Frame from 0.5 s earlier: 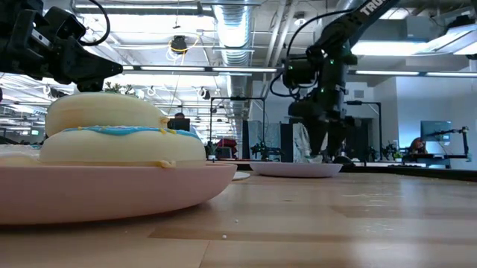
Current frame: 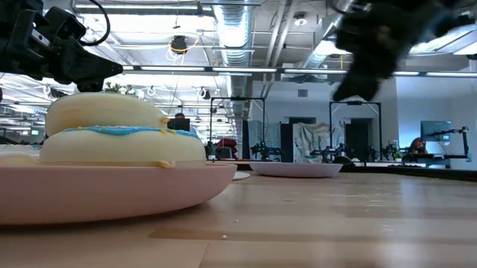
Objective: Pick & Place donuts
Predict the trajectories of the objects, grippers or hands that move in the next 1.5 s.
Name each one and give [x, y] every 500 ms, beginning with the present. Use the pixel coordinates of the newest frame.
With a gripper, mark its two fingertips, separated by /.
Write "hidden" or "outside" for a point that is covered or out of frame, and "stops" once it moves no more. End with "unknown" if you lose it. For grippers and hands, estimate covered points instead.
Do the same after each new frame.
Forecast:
robot's right gripper: [329, 100]/[329, 101] [362, 82]/[362, 82] [394, 66]/[394, 66] [389, 71]/[389, 71]

